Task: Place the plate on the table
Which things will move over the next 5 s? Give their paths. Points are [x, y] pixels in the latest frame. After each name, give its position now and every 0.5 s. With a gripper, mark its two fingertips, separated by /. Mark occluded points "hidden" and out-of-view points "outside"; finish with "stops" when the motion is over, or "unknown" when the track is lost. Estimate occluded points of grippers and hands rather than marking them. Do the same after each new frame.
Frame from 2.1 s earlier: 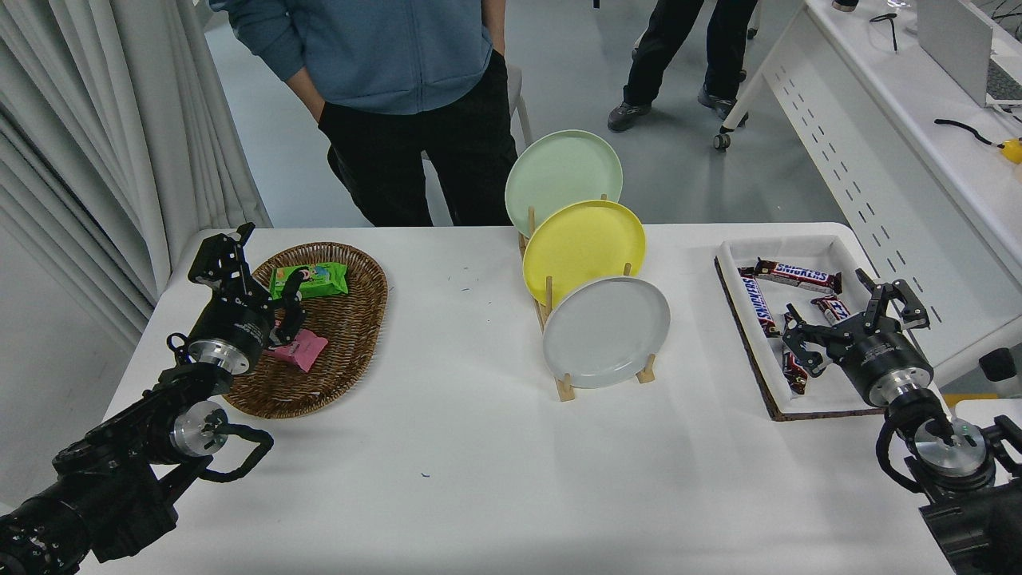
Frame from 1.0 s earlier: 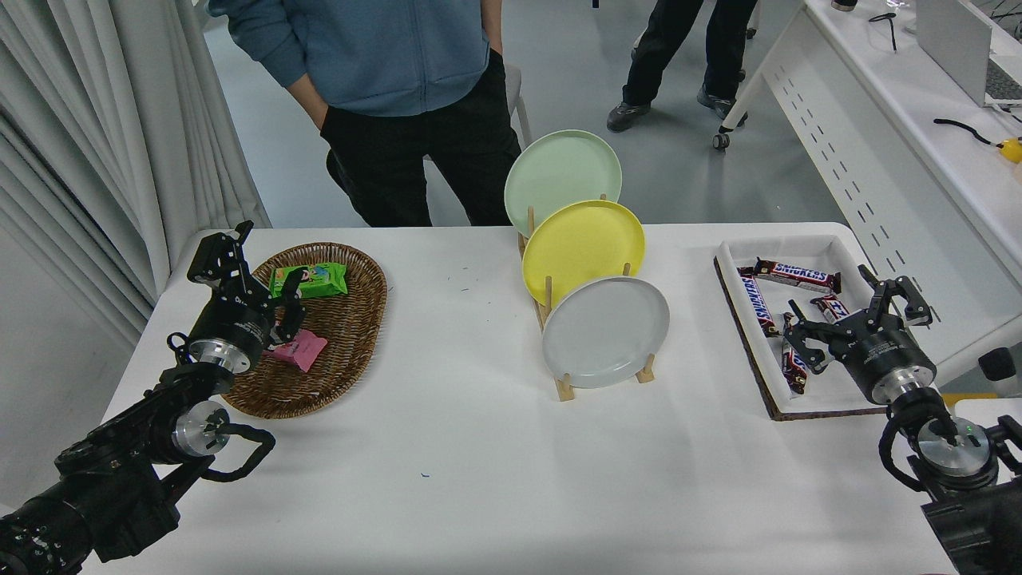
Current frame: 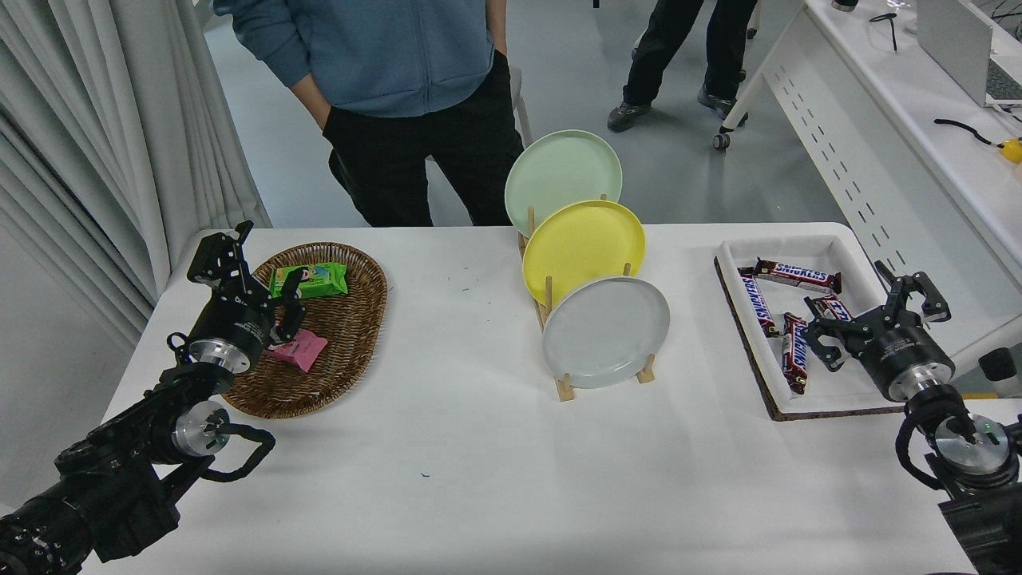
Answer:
robot's right gripper: [883, 268]/[817, 299] [901, 267]/[836, 304] [949, 229]/[902, 287] [896, 187]/[889, 257] [786, 185]/[793, 252] [710, 205]/[720, 270] [659, 240]/[666, 309] [652, 225]/[656, 290] [639, 230]/[642, 292] [623, 242]/[623, 294] [622, 245]/[621, 283]

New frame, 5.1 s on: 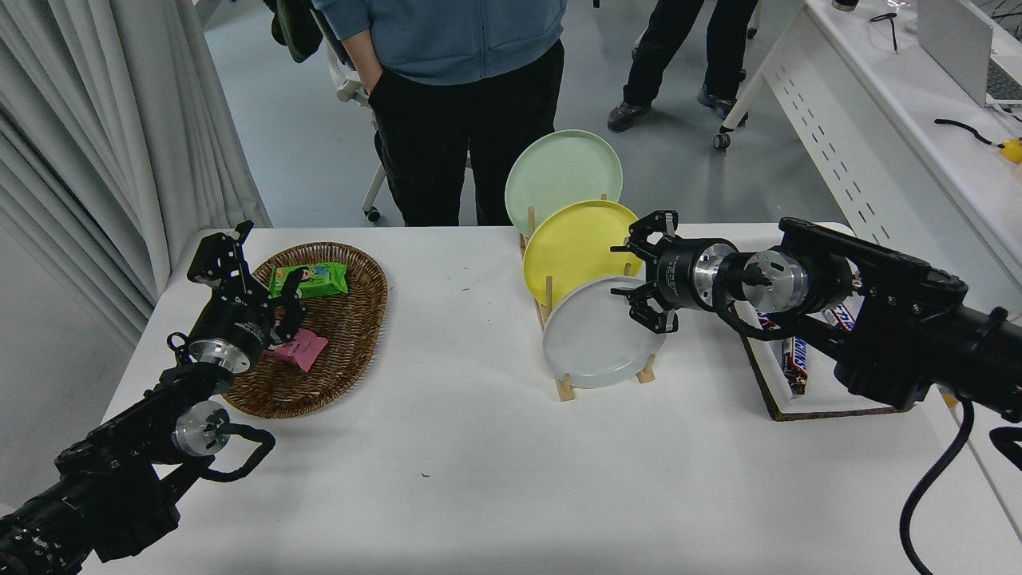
grey plate: [605, 332] [605, 332] [605, 332] [605, 332] [605, 331] [604, 331] [601, 333] [599, 294] [579, 225] [529, 267] [489, 339]
robot's right gripper: [622, 245]/[620, 282] [620, 253]/[619, 280] [617, 259]/[617, 280] [619, 261]/[618, 278] [621, 262]/[620, 271] [619, 266]/[619, 270] [615, 267]/[615, 267] [612, 227]/[612, 227] [599, 132]/[599, 132] [543, 142]/[543, 142] [516, 263]/[516, 263]

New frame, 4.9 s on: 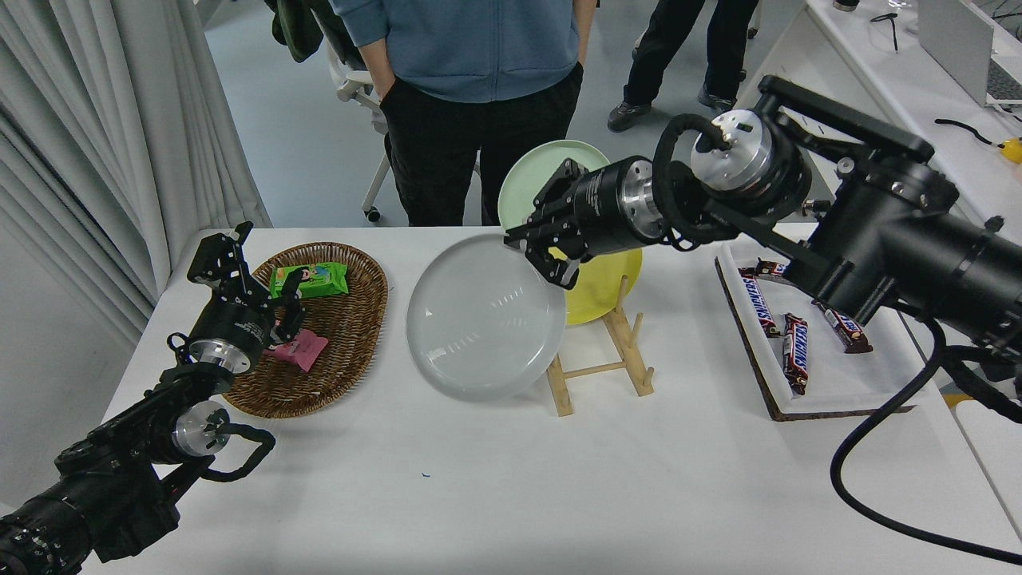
grey plate: [487, 318] [496, 405] [498, 441] [498, 475] [511, 486] [510, 483] [509, 479] [516, 485] stops
robot's right gripper: [515, 231]/[515, 231] [527, 328]/[527, 328] [537, 371]/[537, 371] [542, 412]/[542, 412] [558, 432]/[558, 432] [557, 429]/[557, 429] [566, 408]/[545, 434] [548, 392]/[519, 433] [507, 368]/[480, 420] [523, 236]/[501, 299] [607, 80]/[585, 162]

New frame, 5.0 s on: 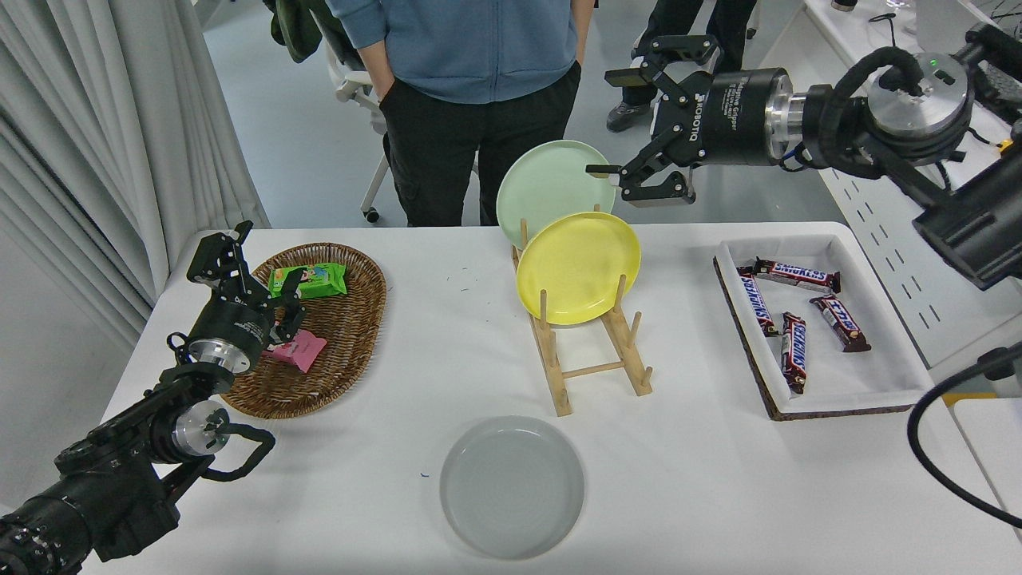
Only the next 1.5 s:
robot's right gripper: [615, 77]/[593, 160] [710, 129]/[690, 207] [822, 139]/[766, 200] [889, 235]/[817, 270]

